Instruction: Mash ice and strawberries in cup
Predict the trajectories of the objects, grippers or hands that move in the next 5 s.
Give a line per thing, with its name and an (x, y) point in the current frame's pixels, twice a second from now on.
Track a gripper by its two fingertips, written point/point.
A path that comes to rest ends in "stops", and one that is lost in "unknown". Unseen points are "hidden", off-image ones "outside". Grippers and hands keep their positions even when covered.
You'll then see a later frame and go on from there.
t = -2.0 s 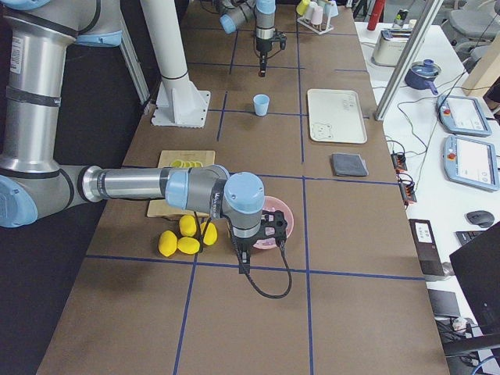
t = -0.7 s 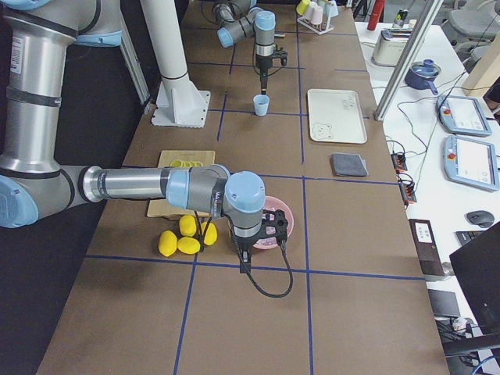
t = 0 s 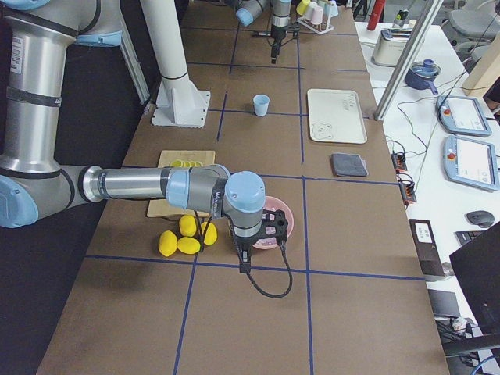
metal muddler with black tip: (269, 34) (269, 34) (269, 34) (269, 34) (269, 34) (269, 34) (270, 34) (271, 34) (273, 36) (277, 43) (281, 49)
robot's left gripper: (277, 55)/(274, 63) (286, 20)/(281, 26) (280, 2)/(276, 8) (280, 7)/(278, 14) (278, 24)/(277, 30) (277, 30)/(275, 37) (277, 35)/(276, 40) (277, 37)/(276, 39) (285, 35)/(284, 37) (302, 35)/(299, 36) (292, 48)/(287, 48)

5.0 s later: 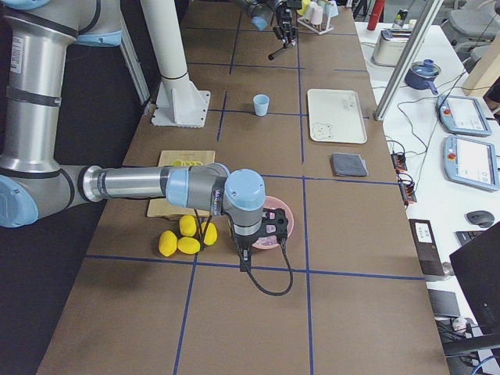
metal muddler with black tip: (281, 50) (273, 56) (266, 64) (263, 72) (260, 80) (258, 87) (259, 86) (260, 85) (262, 82) (267, 74) (271, 70)
robot's left gripper: (291, 50)/(286, 49) (282, 55)/(277, 55) (270, 54)/(264, 54) (264, 64)/(258, 65) (265, 72)/(259, 73) (260, 79)/(254, 80) (260, 81)/(254, 82) (260, 81)/(255, 82) (268, 72)/(262, 73) (273, 64)/(267, 66) (276, 65)/(270, 67)

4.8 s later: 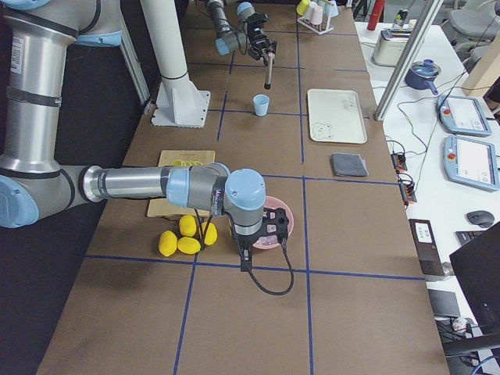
metal muddler with black tip: (270, 70) (273, 69) (277, 64) (281, 48) (284, 33) (278, 28) (273, 24) (272, 27) (271, 30) stops
robot's left gripper: (274, 64)/(268, 65) (279, 67)/(273, 69) (285, 69)/(280, 71) (291, 58)/(287, 61) (293, 36)/(290, 39) (286, 23)/(285, 27) (280, 25)/(279, 28) (278, 30)/(278, 33) (278, 30)/(277, 33) stops

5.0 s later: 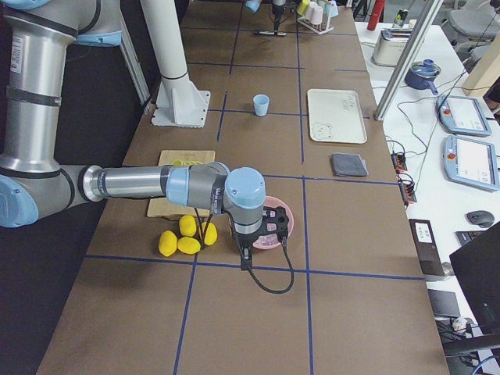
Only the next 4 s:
robot's left gripper: (277, 28)/(275, 36) (281, 9)/(278, 16) outside outside outside outside stops
robot's right gripper: (246, 235)/(247, 264) (246, 235)/(247, 264) (245, 235)/(246, 264) (244, 236)/(244, 265) (242, 238)/(243, 266) stops

